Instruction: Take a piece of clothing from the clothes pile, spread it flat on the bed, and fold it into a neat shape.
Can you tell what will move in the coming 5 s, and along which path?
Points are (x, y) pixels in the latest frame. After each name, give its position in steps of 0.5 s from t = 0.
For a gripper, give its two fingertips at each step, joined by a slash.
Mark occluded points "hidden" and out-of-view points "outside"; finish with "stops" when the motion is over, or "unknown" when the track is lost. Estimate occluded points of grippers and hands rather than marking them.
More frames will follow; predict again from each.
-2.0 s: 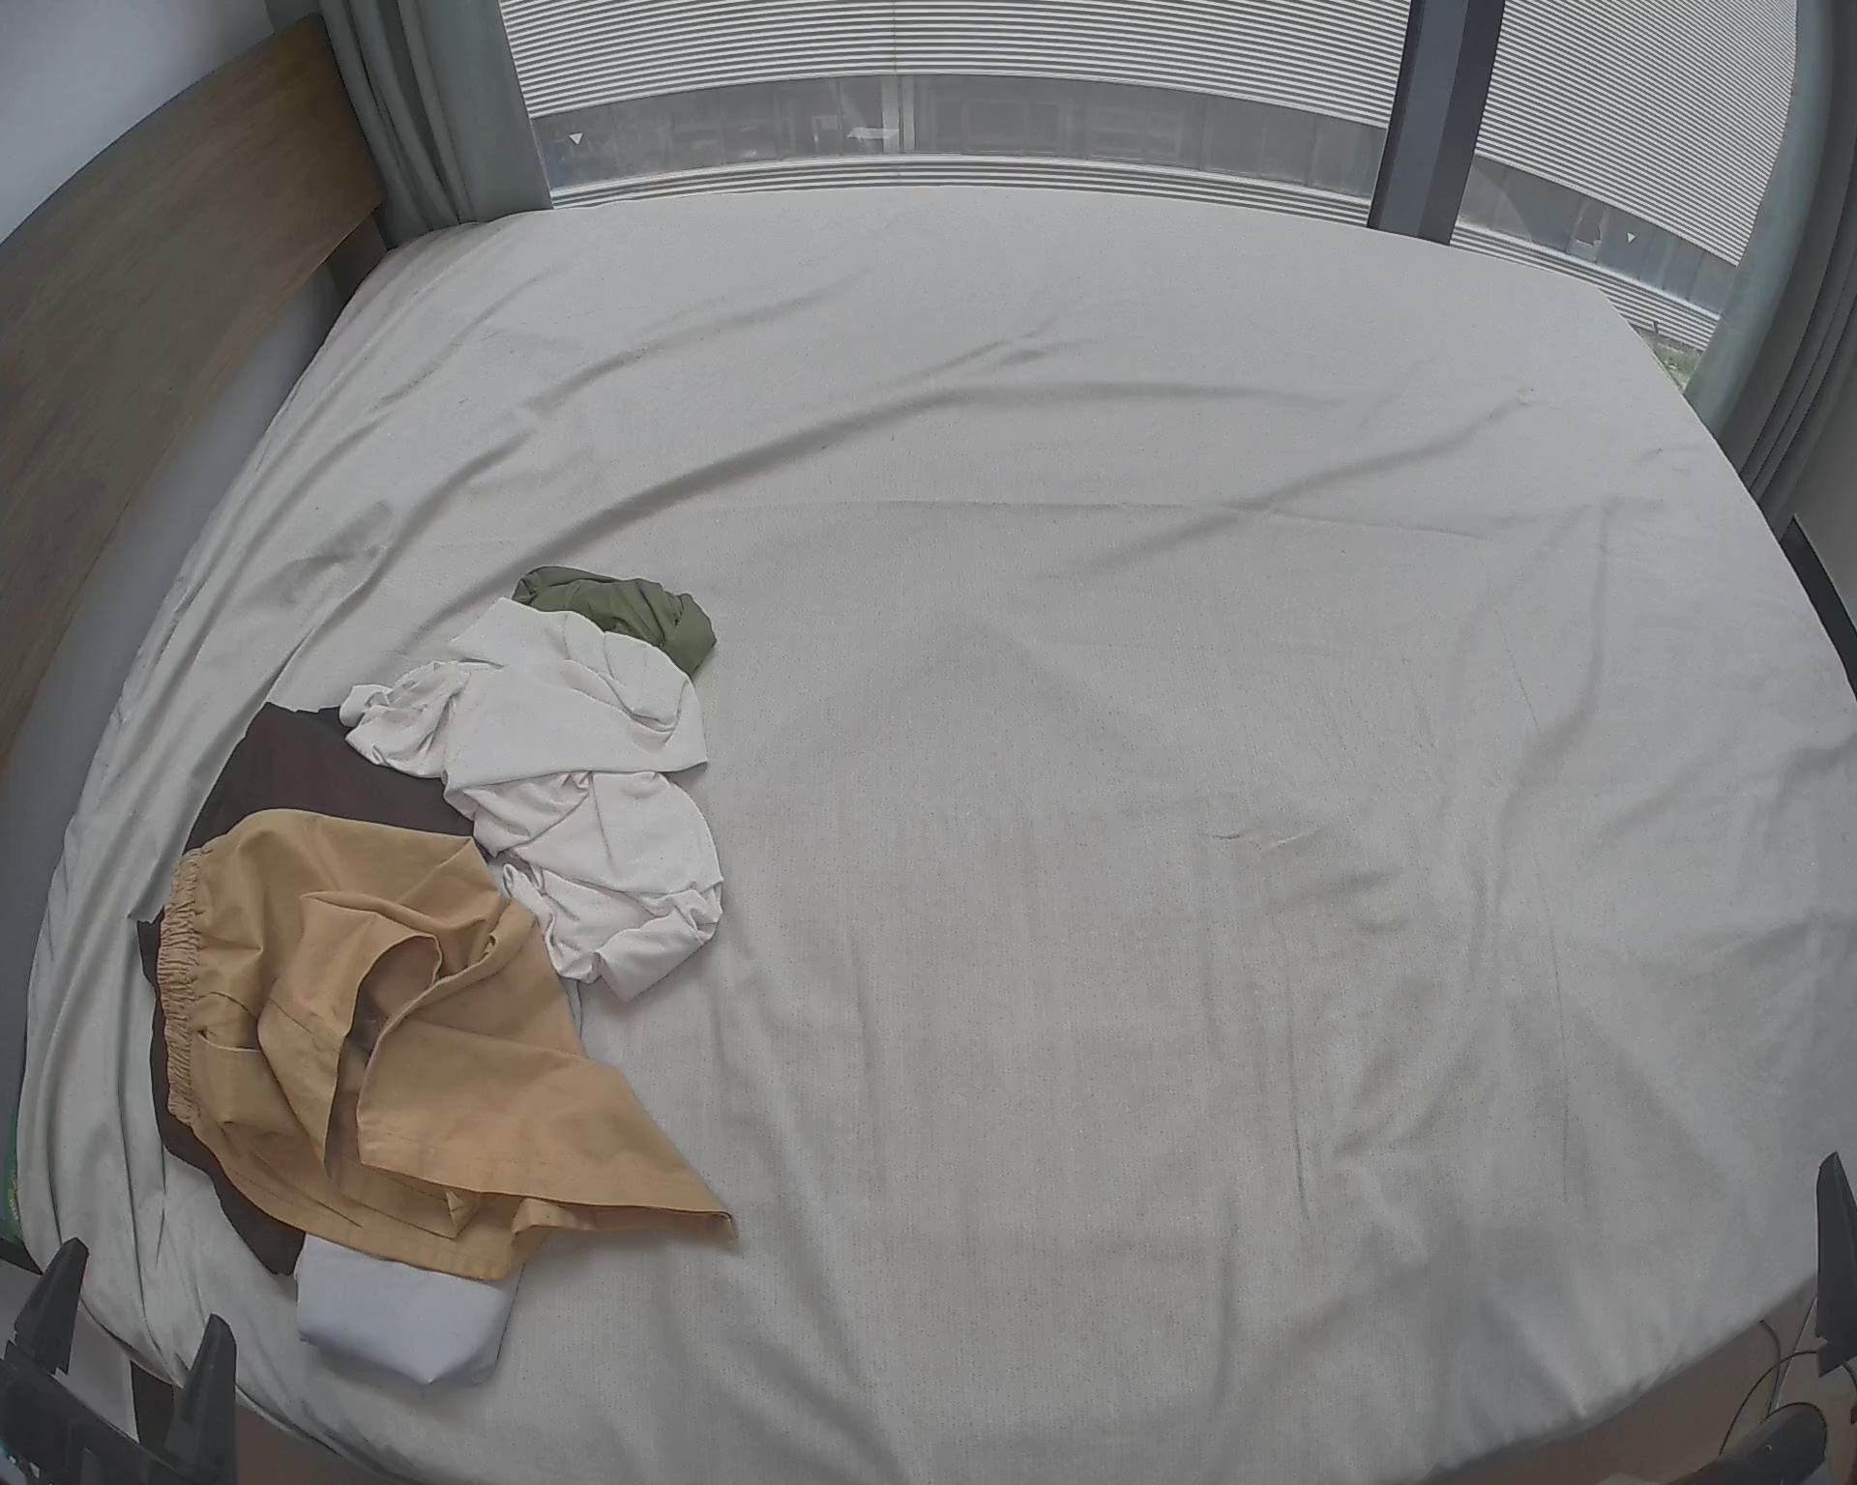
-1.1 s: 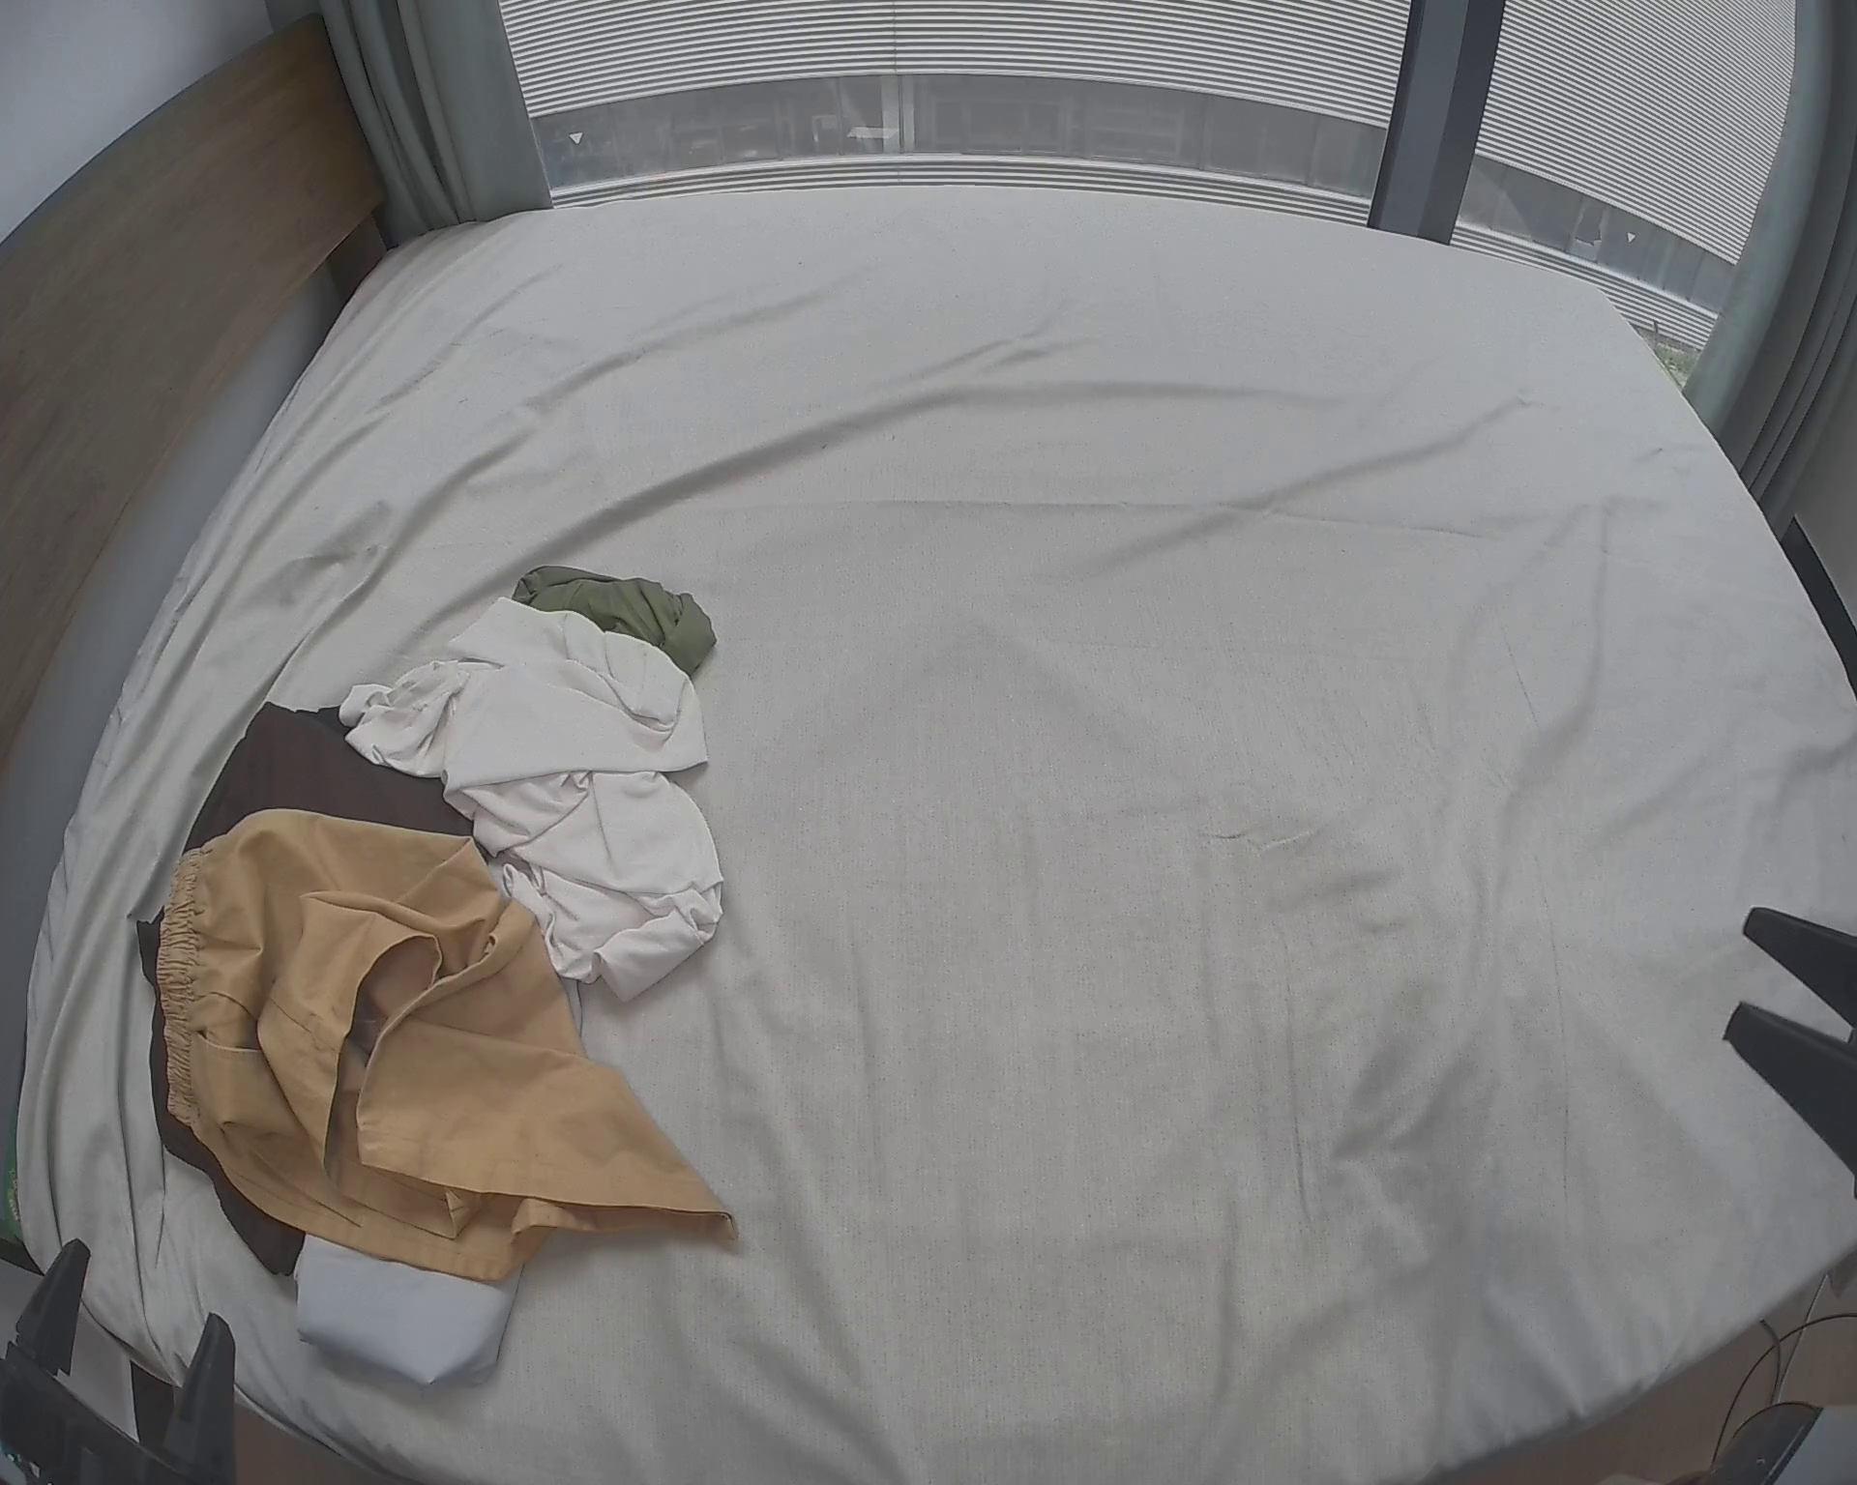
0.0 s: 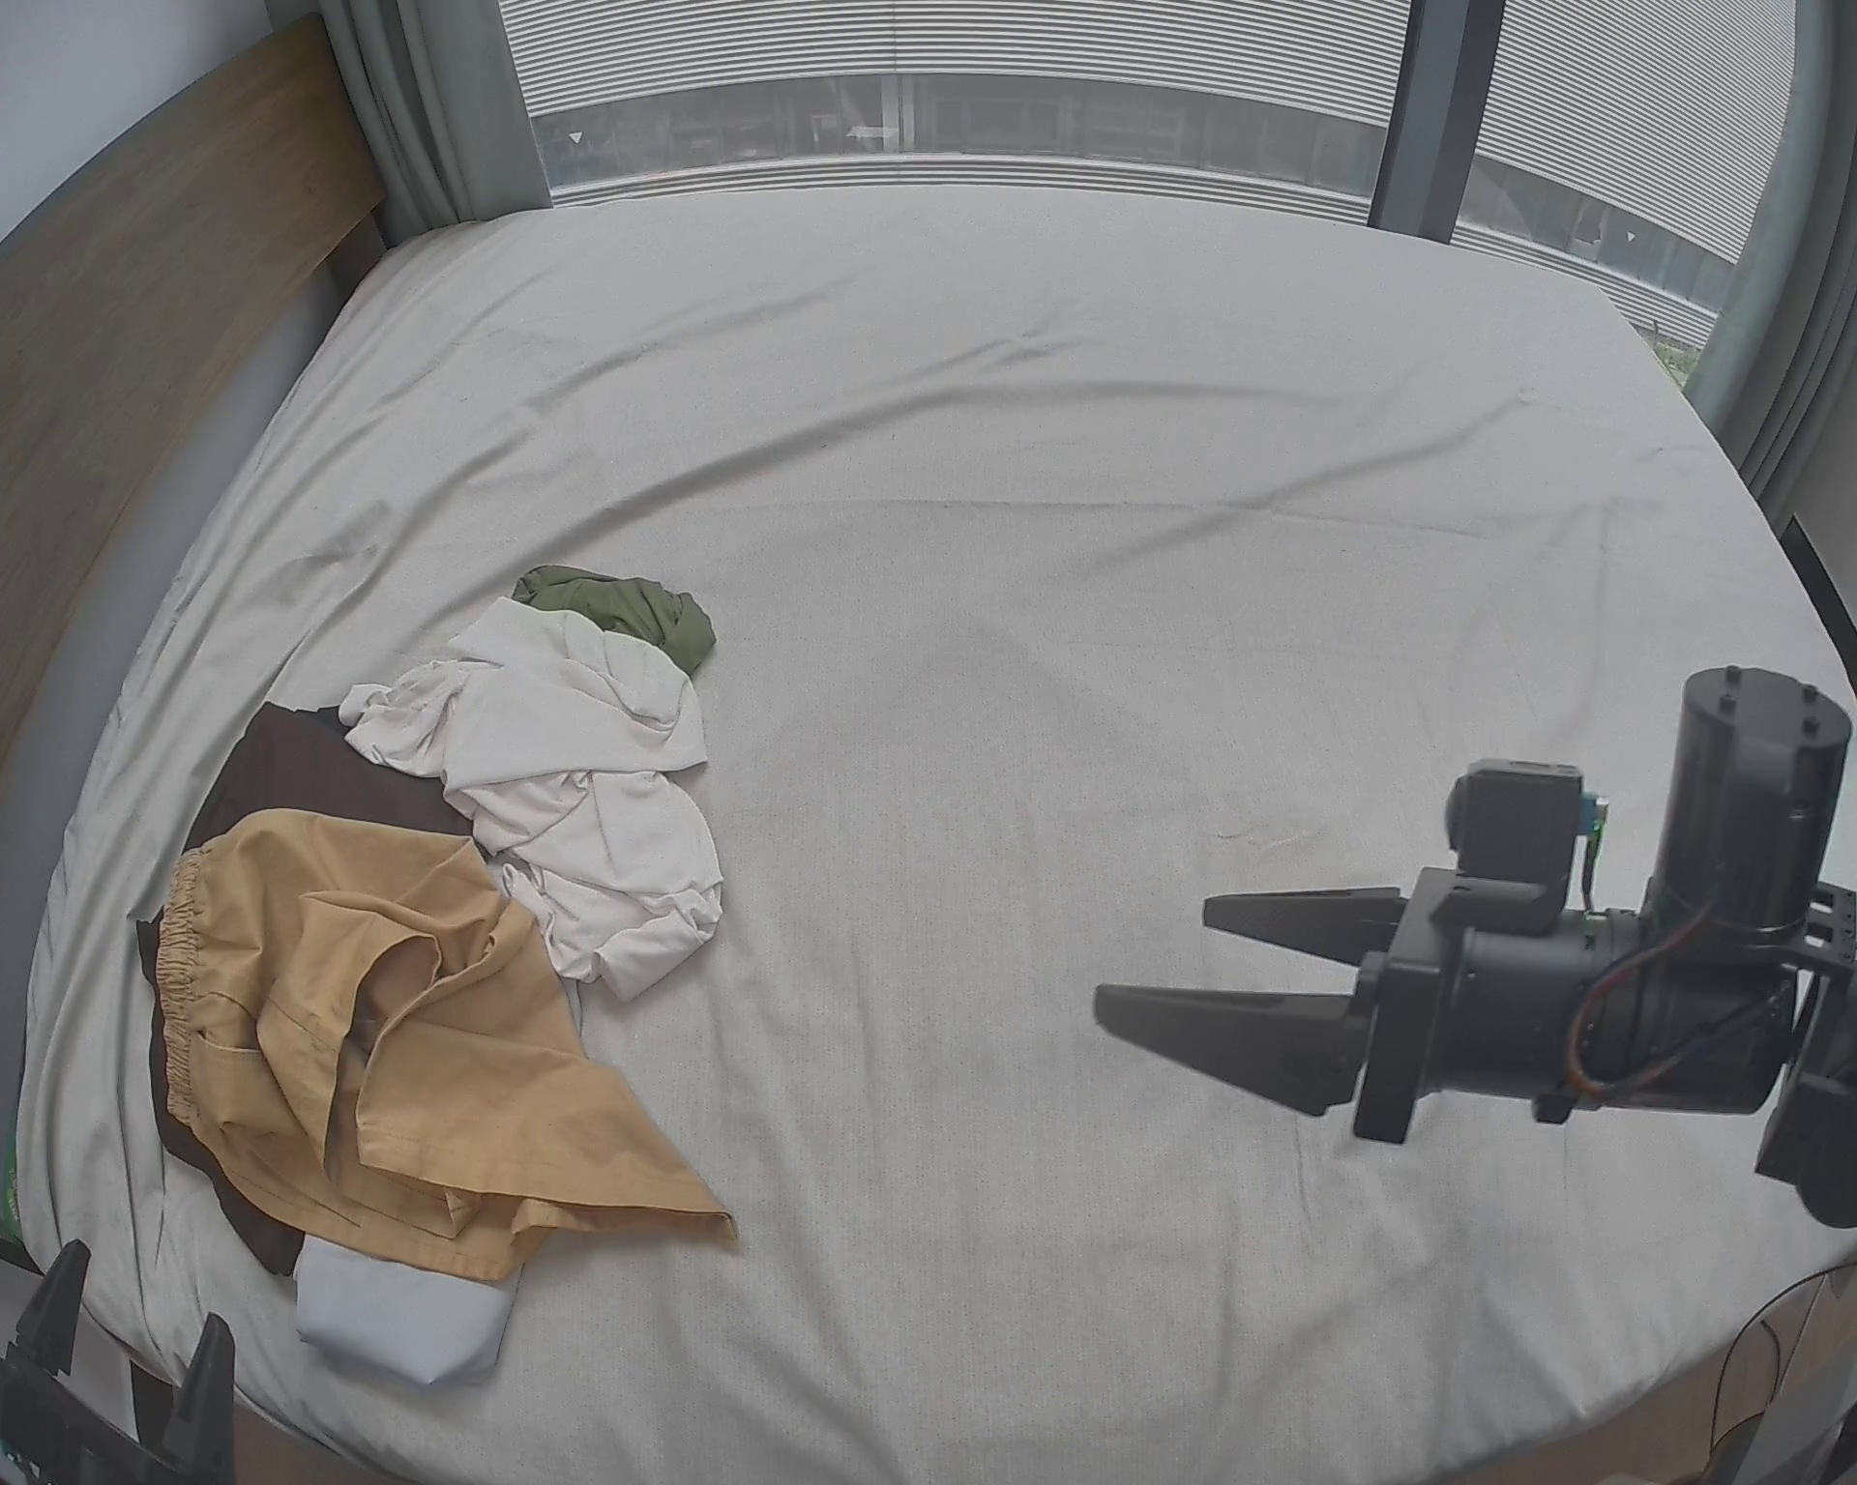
tan shorts: (392, 1056) (392, 1056) (392, 1056) (392, 1056) (392, 1056) (392, 1056) (398, 1061) (416, 1067) (478, 1082) (555, 1113) (651, 1144)
robot's right gripper: (1083, 994)/(1195, 905) (899, 1099)/(1031, 1009) (732, 1162)/(870, 1083) (657, 1224)/(790, 1160) (617, 1237)/(750, 1189) (610, 1215)/(702, 1188) (681, 1217)/(689, 1214) (769, 1215)/(777, 1212) (891, 1172)/(900, 1170) (994, 1178)/(1002, 1176) (1101, 1209)/(1109, 1206)

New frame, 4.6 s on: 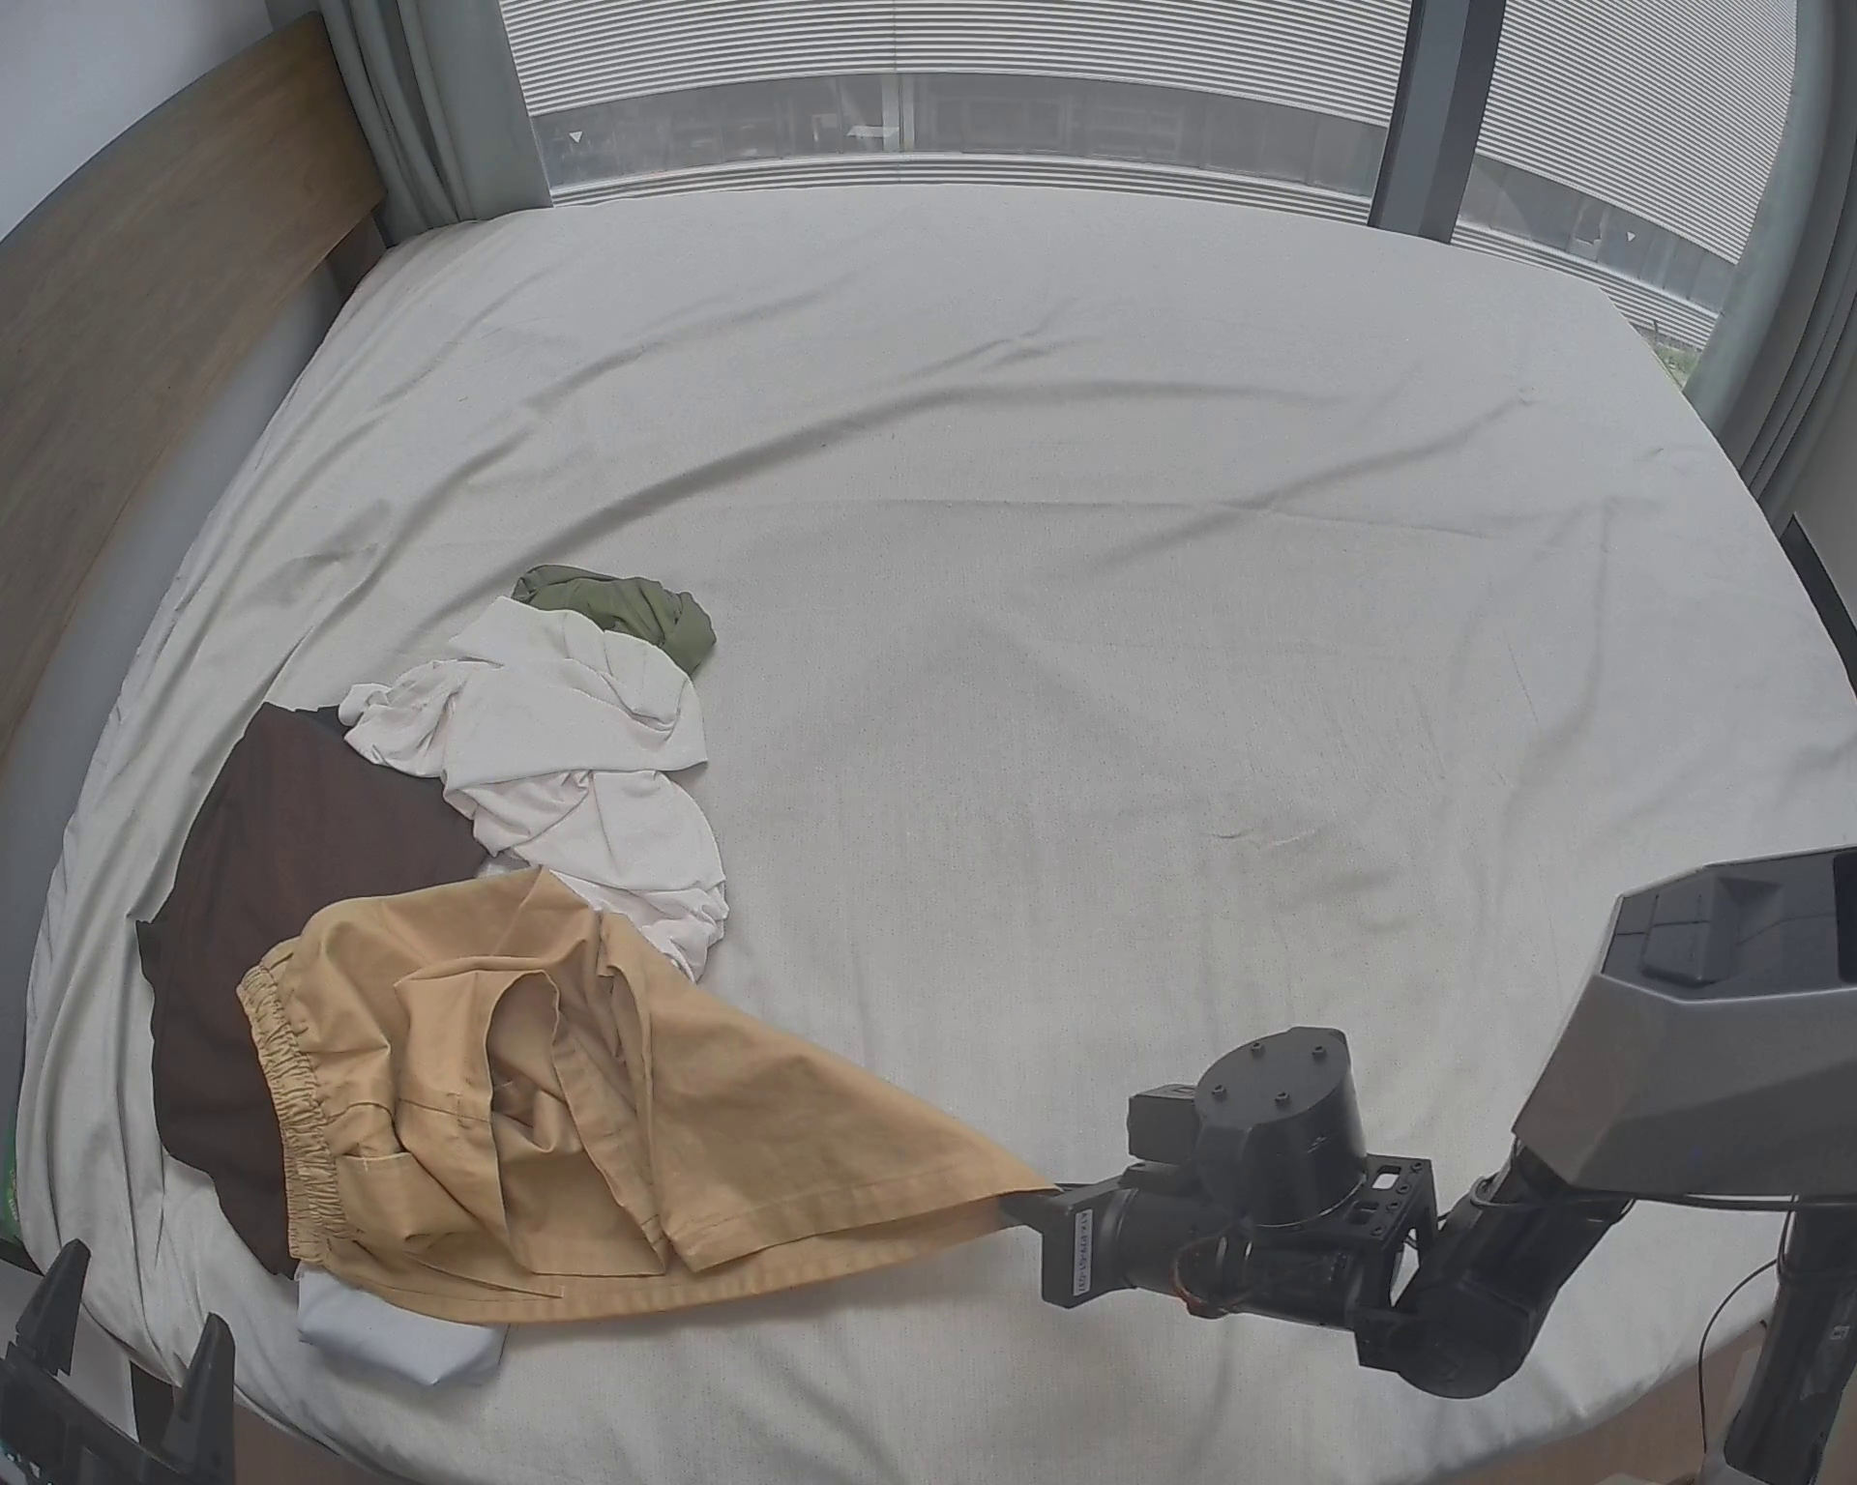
tan shorts: (572, 1120) (671, 1150) (770, 1180) (853, 1204) (926, 1223) (985, 1239) (991, 1241) stops
robot's right gripper: (1015, 1184)/(1023, 1182) (1128, 1214)/(1136, 1211) (1261, 1229)/(1268, 1226) (1324, 1217)/(1331, 1215) (1408, 1246)/(1414, 1244) (1473, 1267)/(1480, 1266) (1424, 1254)/(1536, 1229) (1317, 1172)/(1433, 1119) (1063, 1177)/(1195, 1105) (946, 1222)/(1084, 1147) (894, 1262)/(1031, 1186)

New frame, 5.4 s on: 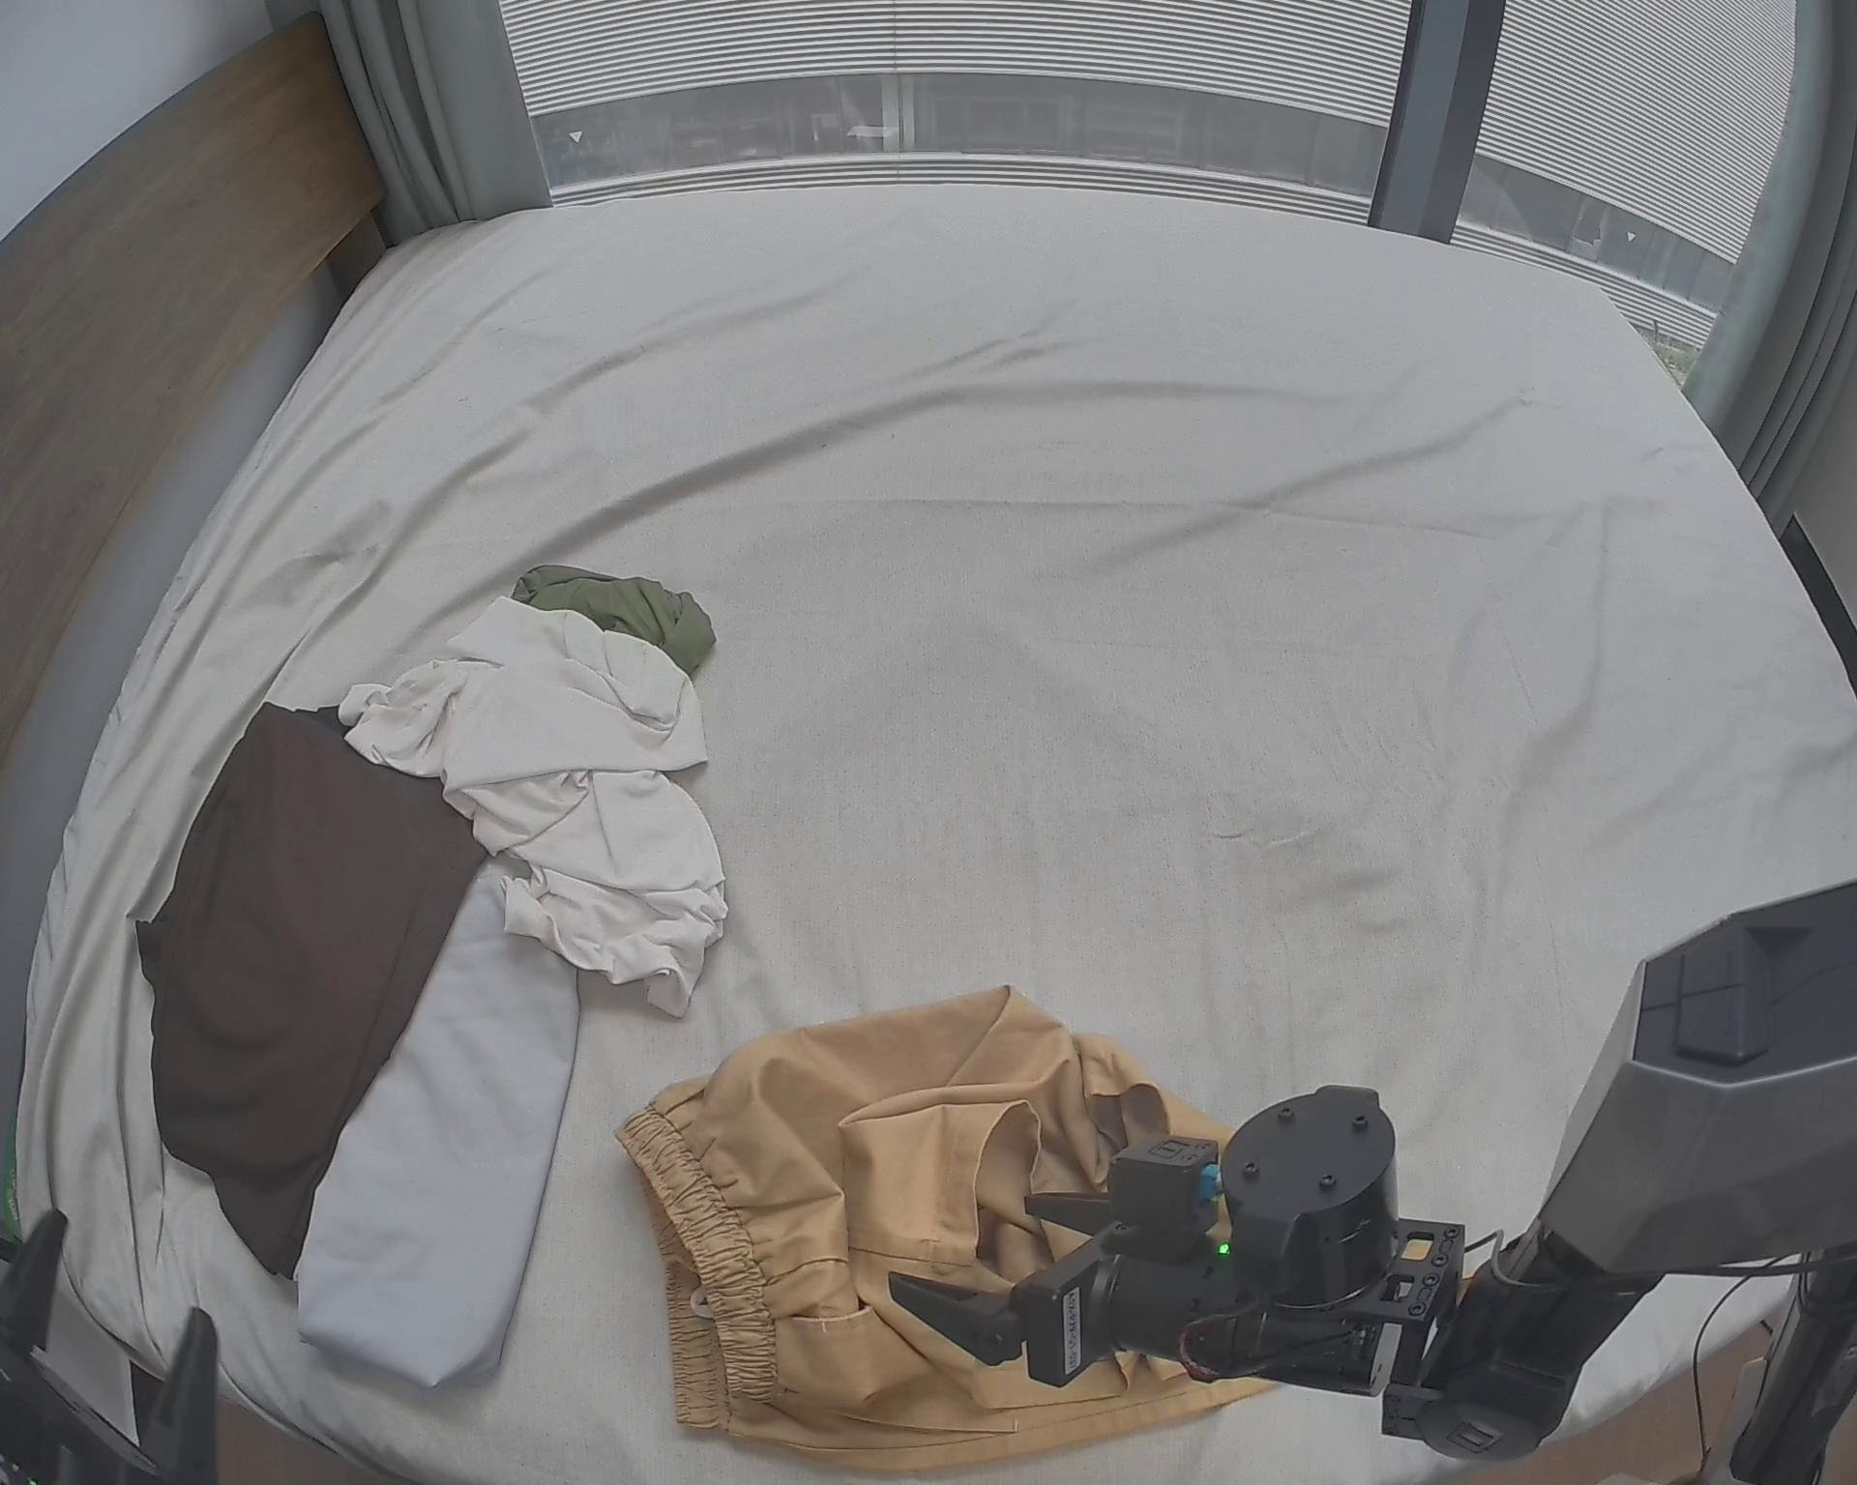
robot's left gripper: (45, 1197)/(179, 1298) (127, 1057)/(177, 1165) (474, 1151)/(573, 1223) (564, 1261)/(670, 1309) (619, 1290)/(722, 1331) (680, 1255)/(780, 1298) (736, 1292)/(835, 1329) (779, 1315)/(878, 1354) (809, 1327)/(908, 1374) (825, 1318)/(925, 1363) (869, 1318)/(876, 1321)
robot's right gripper: (893, 1268)/(1028, 1194) (887, 1256)/(1022, 1184) (891, 1251)/(1025, 1184) (887, 1236)/(1021, 1173) (894, 1227)/(1029, 1166) (898, 1225)/(1032, 1166) (900, 1219)/(1034, 1161) (901, 1219)/(1035, 1161) (902, 1216)/(1037, 1160) (904, 1210)/(1040, 1155) (917, 1192)/(1051, 1140)

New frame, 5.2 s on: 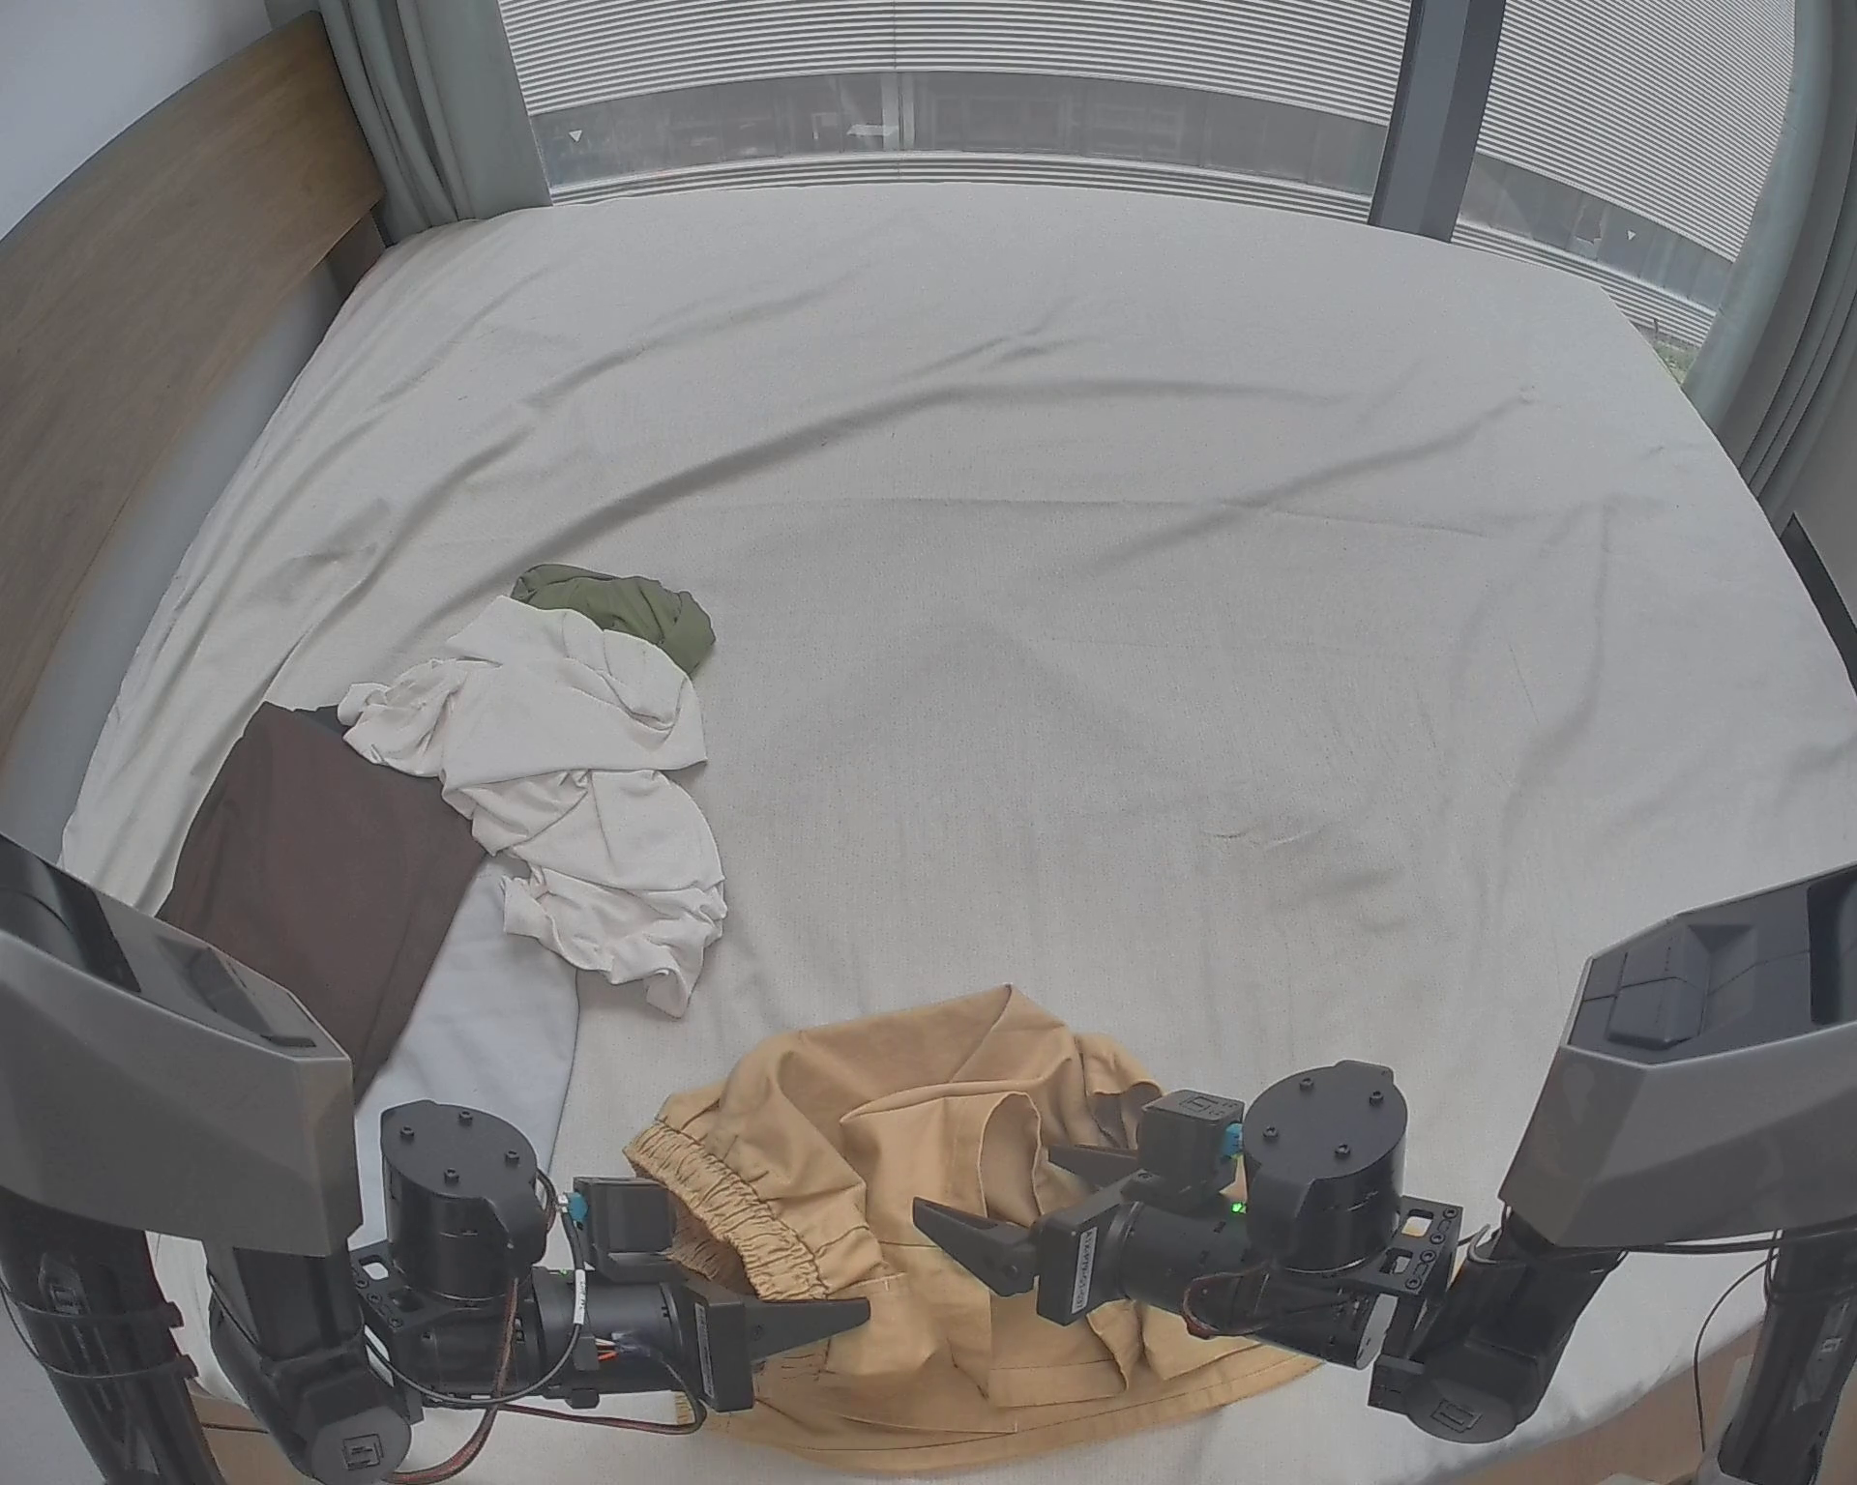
tan shorts: (1001, 1244) (1001, 1244) (1002, 1244) (1005, 1242) (1007, 1238) (1007, 1238) (1006, 1237) (1007, 1227) stops
robot's left gripper: (850, 1303)/(858, 1305) (802, 1276)/(899, 1302) (846, 1287)/(852, 1289) (831, 1243)/(836, 1245) (827, 1234)/(833, 1236) (821, 1227)/(826, 1229) (805, 1199)/(810, 1200) (787, 1166)/(793, 1167) (778, 1135)/(783, 1136) (771, 1124)/(777, 1125) (766, 1120)/(772, 1121)
robot's right gripper: (919, 1195)/(1053, 1142) (917, 1191)/(1051, 1138) (916, 1192)/(1050, 1139) (919, 1199)/(1053, 1146) (882, 1161)/(1016, 1110) (902, 1203)/(996, 1165) (972, 1162)/(979, 1159) (1191, 1087)/(1196, 1085) (1355, 1070)/(1358, 1069) (1383, 1096)/(1385, 1095) (1276, 1174)/(1288, 1164)

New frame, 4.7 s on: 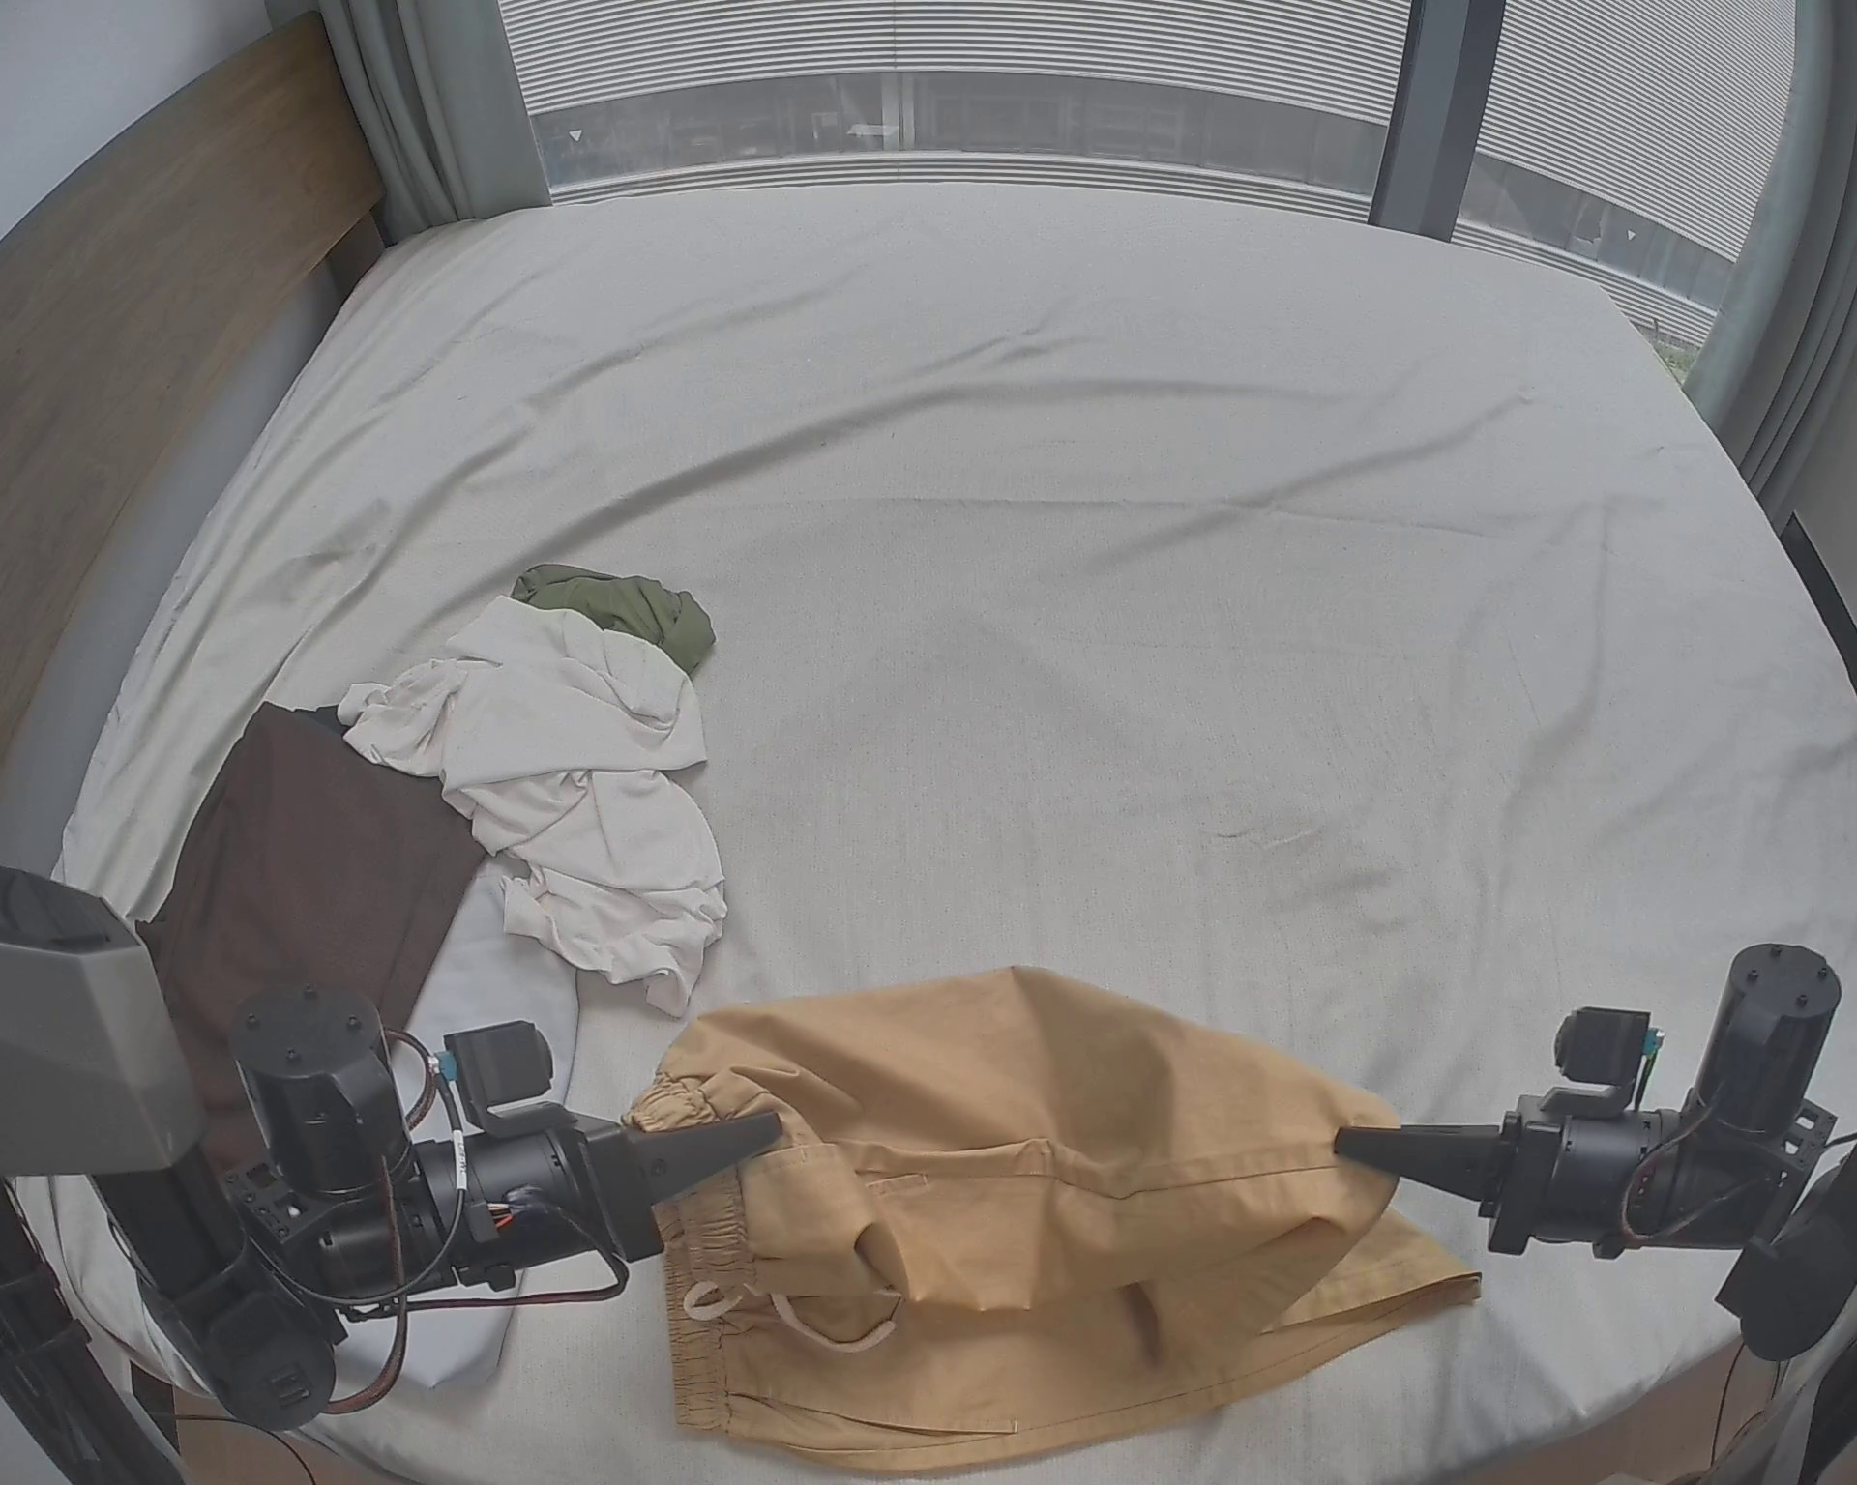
tan shorts: (1021, 1218) (1016, 1221) (1016, 1224) (1014, 1223) (1013, 1221) (1022, 1185) (1031, 1158) (1039, 1134) (1059, 1095) (1065, 1075) (1064, 1062)
robot's left gripper: (768, 1120)/(773, 1121) (767, 1121)/(773, 1122) (768, 1125)/(773, 1126) (768, 1124)/(773, 1125) (770, 1102)/(775, 1102) (751, 952)/(755, 953) (721, 896)/(726, 897) (714, 894)/(718, 894) (713, 886)/(718, 887) (707, 884)/(712, 885) (669, 828)/(674, 828)
robot's right gripper: (1334, 1132)/(1336, 1130) (1231, 1224)/(1273, 1181) (1204, 1262)/(1244, 1207) (1178, 1256)/(1211, 1211) (1184, 1197)/(1187, 1195) (1267, 1020)/(1267, 1017) (1340, 946)/(1340, 944) (1400, 857)/(1400, 857) (1470, 760)/(1469, 760) (1492, 743)/(1492, 743) (1522, 749)/(1522, 750)

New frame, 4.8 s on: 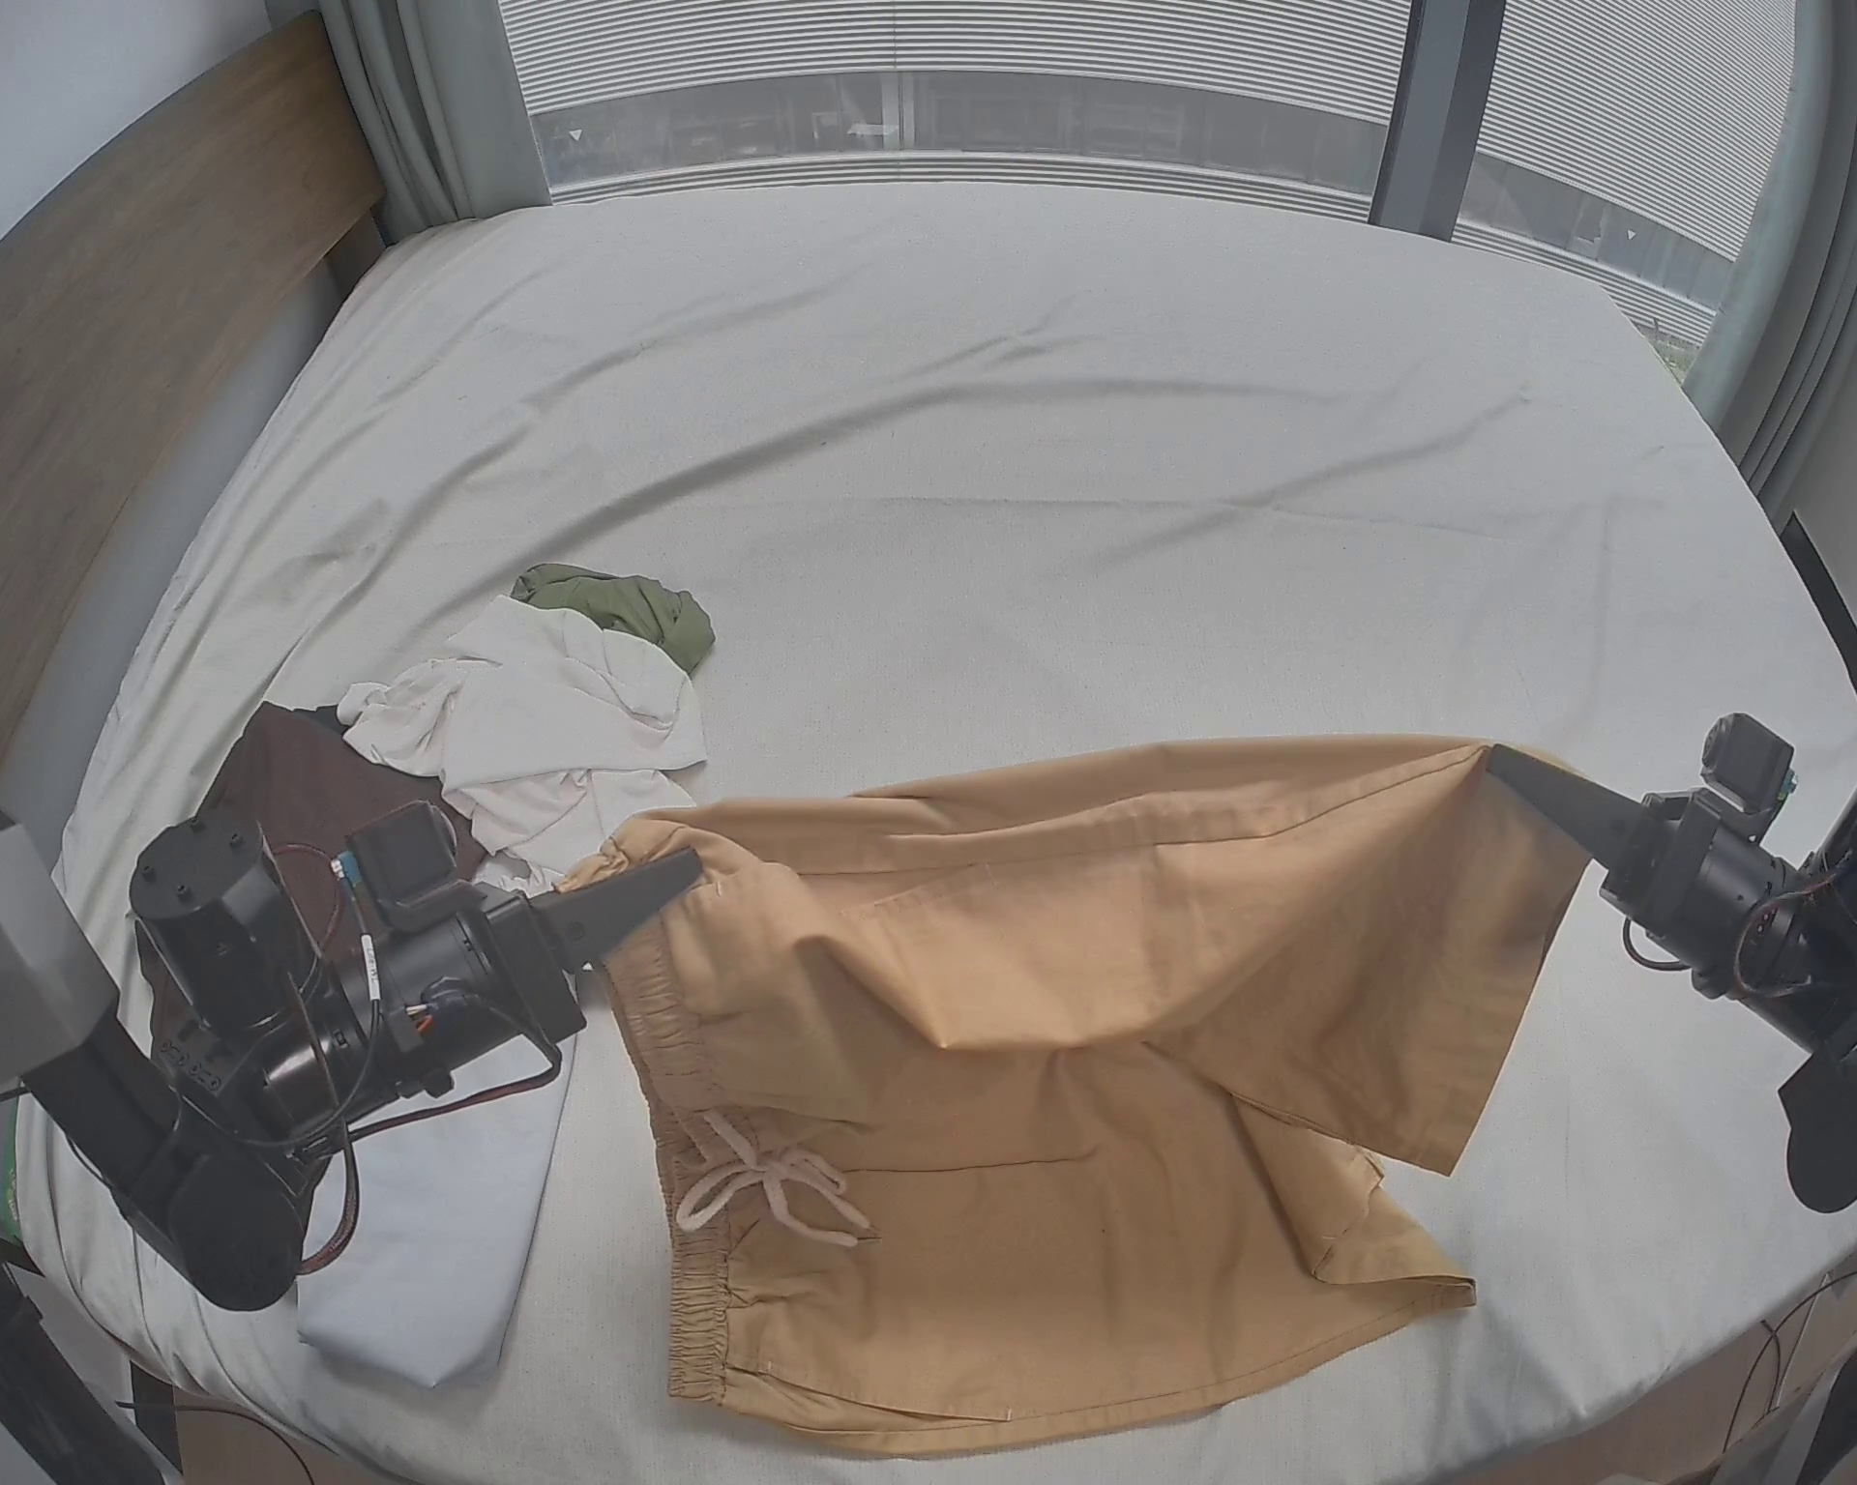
tan shorts: (1065, 1067) (1064, 1054) (1063, 1041) (1061, 1027) (1059, 1012) (1057, 998) (1051, 992) (1046, 994) (1036, 1005) stops
robot's left gripper: (683, 854)/(687, 854) (655, 791)/(659, 791) (637, 771)/(641, 771) (632, 774)/(636, 774) (633, 749)/(637, 749) (649, 699)/(653, 698) (660, 705)/(665, 703) (685, 711)/(690, 709) (686, 714)/(720, 703) (664, 765)/(749, 733) (610, 884)/(700, 855)
robot's right gripper: (1504, 746)/(1504, 747) (1530, 751)/(1529, 752) (1542, 754)/(1541, 755) (1544, 754)/(1544, 755) (1544, 725)/(1543, 726) (1505, 662)/(1505, 663) (1459, 655)/(1460, 656) (1422, 646)/(1423, 647) (1407, 650)/(1414, 658) (1421, 750)/(1441, 772) (1429, 1008)/(1461, 1000)

